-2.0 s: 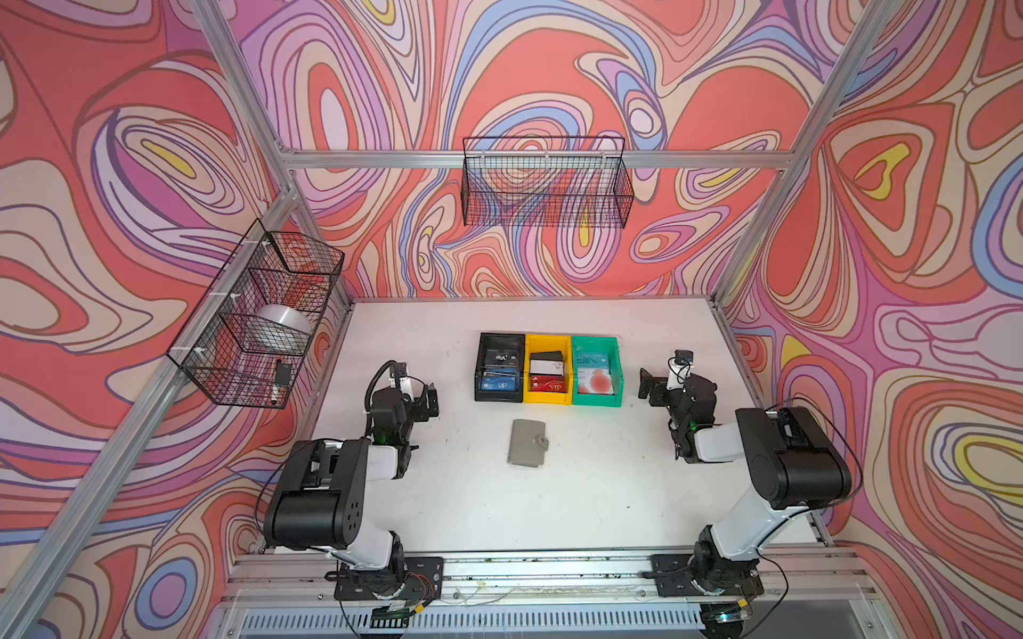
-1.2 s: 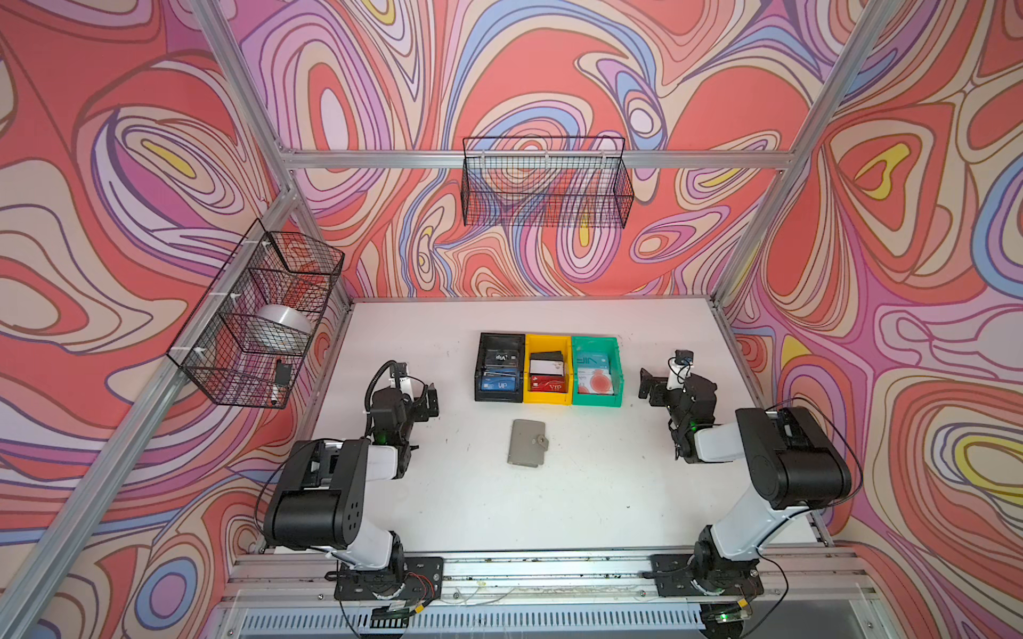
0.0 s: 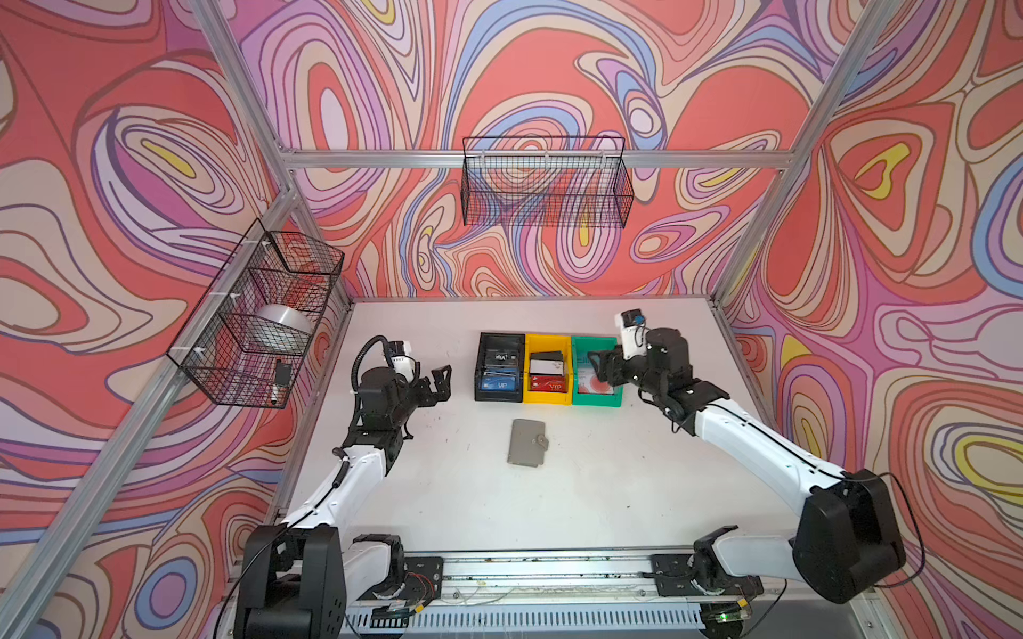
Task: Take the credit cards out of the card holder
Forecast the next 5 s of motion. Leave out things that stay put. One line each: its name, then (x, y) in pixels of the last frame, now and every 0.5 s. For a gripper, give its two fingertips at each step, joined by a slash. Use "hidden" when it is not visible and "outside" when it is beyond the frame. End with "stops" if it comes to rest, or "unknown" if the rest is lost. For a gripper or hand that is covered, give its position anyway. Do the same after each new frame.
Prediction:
grey card holder: (527, 443) (527, 443) (527, 443) (526, 443) (524, 443) (521, 443) (516, 444) (507, 446) stops
robot's left gripper: (415, 371)/(449, 367) (452, 425)/(480, 418) (471, 433)/(485, 427) (484, 431)/(494, 427) (495, 433)/(504, 429) (491, 433)/(500, 429) (463, 426)/(472, 421) (457, 448)/(465, 441) (470, 439)/(476, 433) (477, 440)/(483, 434) (482, 439)/(488, 433)
robot's right gripper: (590, 353)/(615, 348) (544, 425)/(561, 422) (533, 429)/(549, 427) (528, 429)/(542, 429) (525, 429)/(536, 429) (520, 431)/(528, 431) (491, 440)/(499, 438) (486, 450)/(493, 450) (490, 454)/(495, 454) (490, 453)/(495, 452) (506, 442)/(511, 440)

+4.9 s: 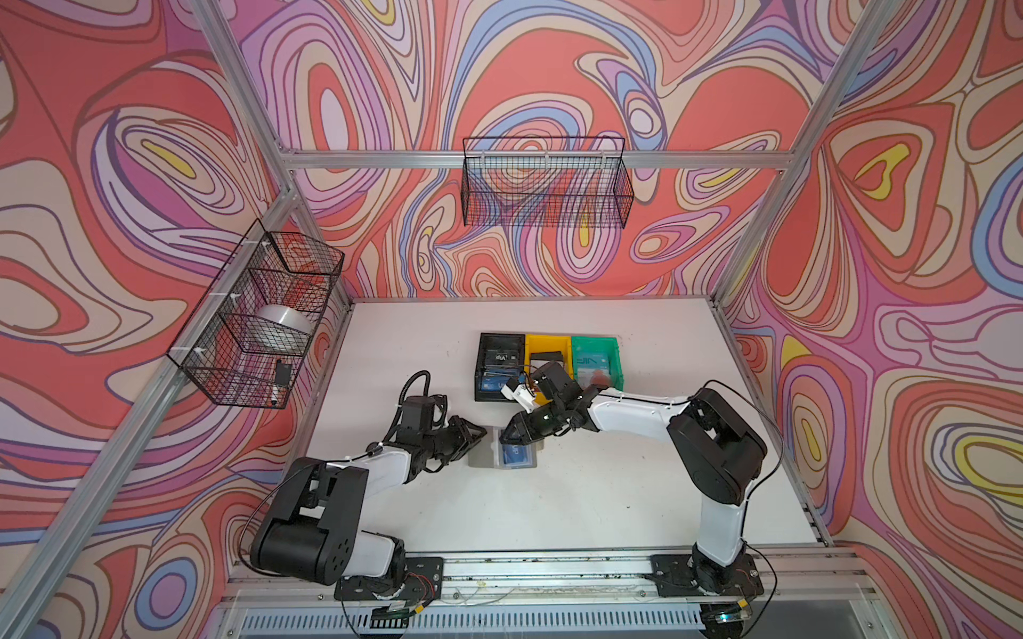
robot's right gripper: (501, 441)/(506, 439) (520, 446)/(523, 445) stops

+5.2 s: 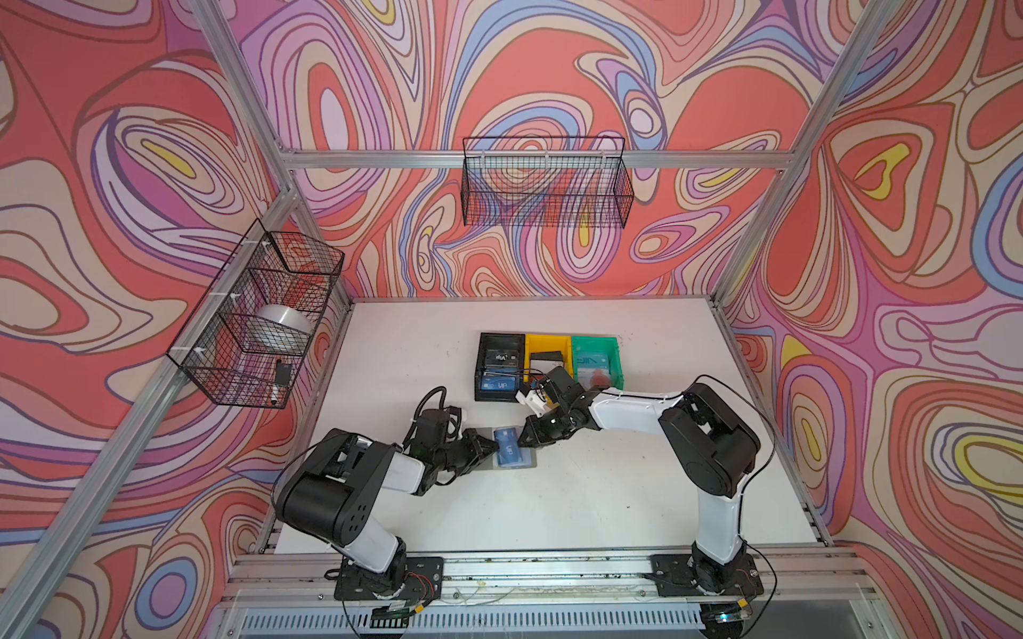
blue credit card: (508, 446) (508, 446) (508, 446) (501, 447) (487, 449) (483, 445) (486, 433) stops
robot's left gripper: (497, 448)/(499, 447) (498, 448)/(499, 447) (497, 447)/(497, 447) (495, 447)/(495, 447) (477, 450)/(477, 450) (475, 442)/(475, 442) (478, 432)/(478, 432) (479, 428)/(479, 428) (479, 430)/(479, 430) stops
robot's right gripper: (519, 445)/(521, 444) (519, 445)/(521, 444) (519, 445)/(521, 444) (519, 445)/(521, 444) (519, 445)/(521, 444) (510, 444)/(518, 443) (500, 445)/(507, 444) (494, 444)/(500, 444) (493, 442)/(497, 442) stops

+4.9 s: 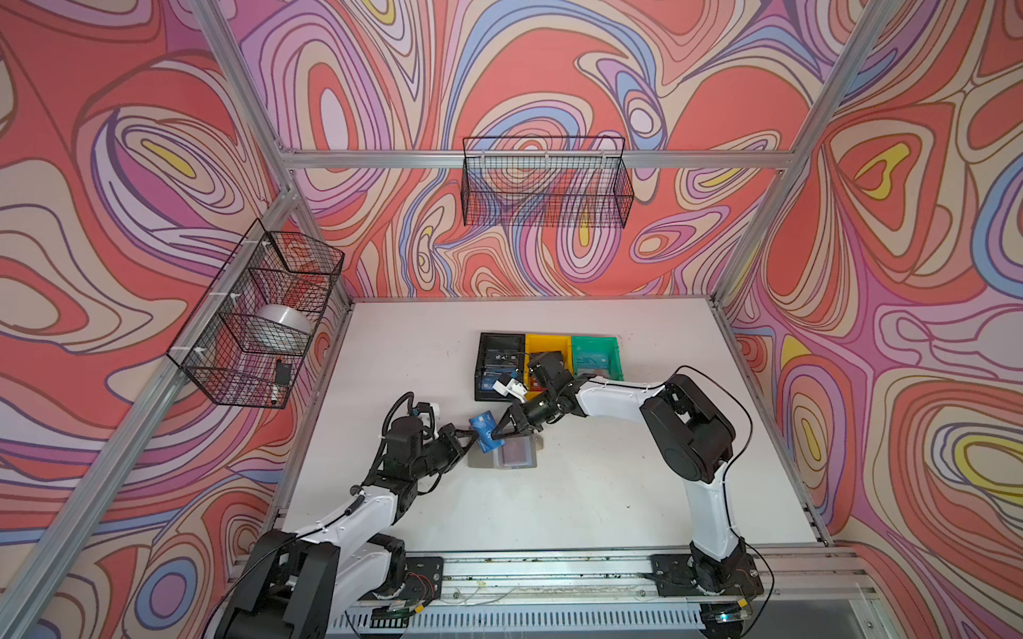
blue credit card: (484, 431) (483, 421) (488, 381) (502, 371) (500, 377) stops
robot's right gripper: (492, 437)/(493, 437) (490, 435)/(490, 435) (496, 384)/(496, 384) (515, 374)/(516, 373) (512, 378)/(512, 378) (510, 387)/(510, 386) (507, 386)/(508, 385) (504, 383)/(506, 377) (508, 389)/(510, 385) (514, 430)/(516, 428) (521, 439)/(523, 438)

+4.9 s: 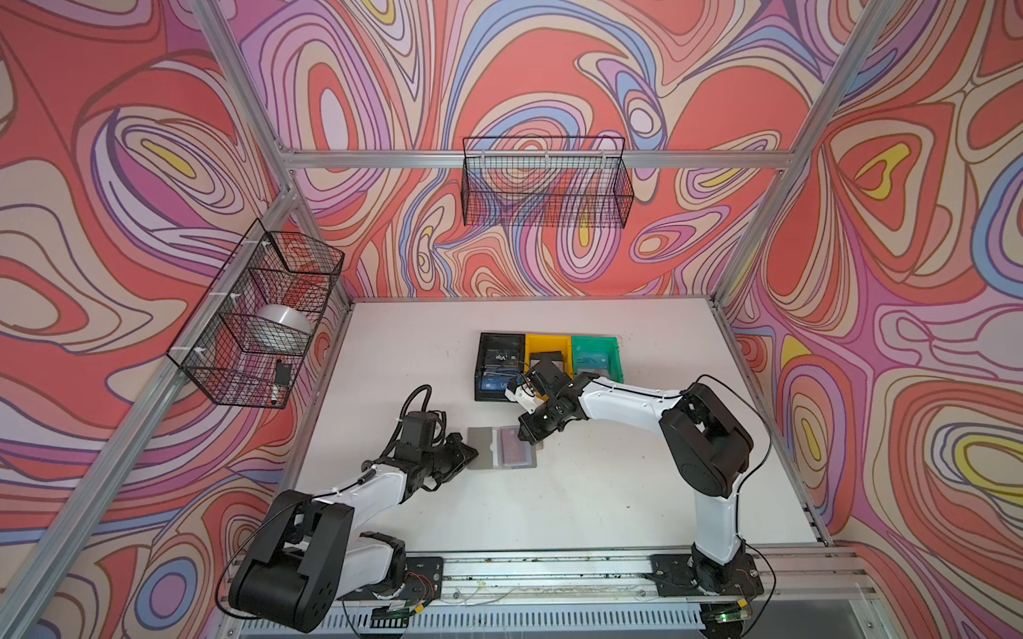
robot's left gripper: (477, 453)/(477, 453) (477, 455)/(477, 455) (477, 455)/(477, 455) (477, 455)/(477, 455) (477, 455)/(477, 455) (478, 455)/(478, 455) (476, 440)/(478, 439) (481, 442)/(483, 440) (493, 443)/(496, 439) stops
robot's right gripper: (520, 438)/(521, 437) (525, 441)/(526, 440) (526, 440)/(527, 440) (523, 440)/(525, 439) (522, 440)/(524, 439) (511, 444)/(512, 443) (489, 442)/(490, 441) (501, 445)/(502, 445) (524, 440)/(525, 439) stops

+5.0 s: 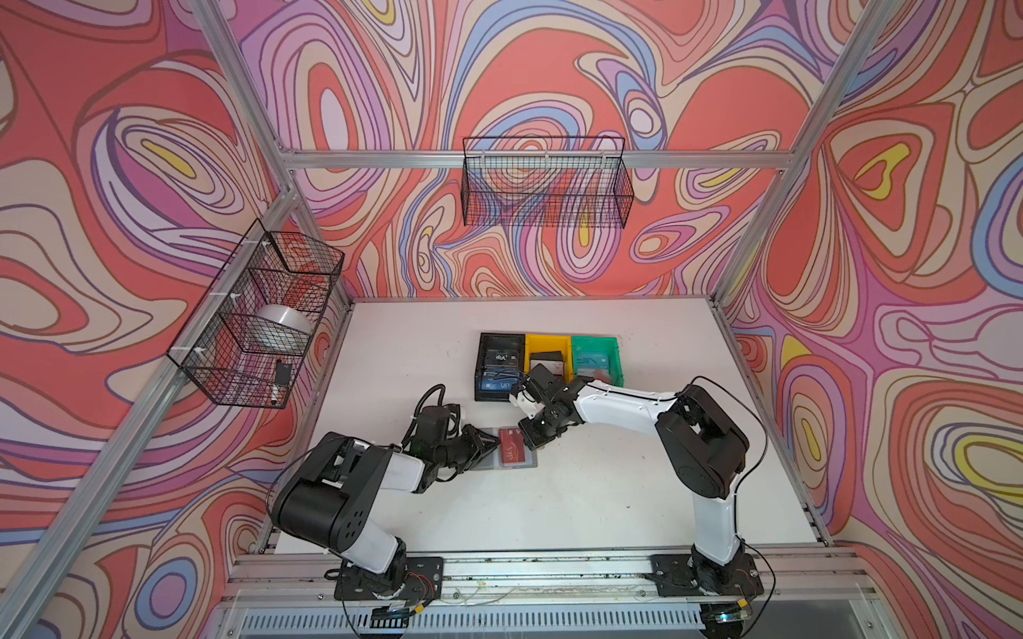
red credit card: (511, 446) (511, 446) (511, 446) (511, 446) (511, 446) (511, 446) (502, 447) (488, 447) (488, 437) (488, 428) (488, 426)
robot's left gripper: (497, 446)/(500, 442) (499, 446)/(501, 443) (501, 446)/(502, 444) (501, 446)/(502, 444) (501, 445)/(502, 445) (501, 445)/(501, 445) (491, 446)/(491, 446) (478, 444)/(478, 444) (477, 434)/(477, 434) (478, 429)/(478, 429) (478, 424)/(478, 424)
robot's right gripper: (526, 443)/(526, 443) (525, 443)/(526, 443) (525, 443)/(525, 443) (525, 443)/(525, 443) (525, 443)/(525, 443) (525, 443)/(525, 443) (522, 444)/(523, 443) (521, 446)/(523, 446) (508, 430)/(516, 428) (501, 430)/(507, 431) (498, 429)/(505, 430)

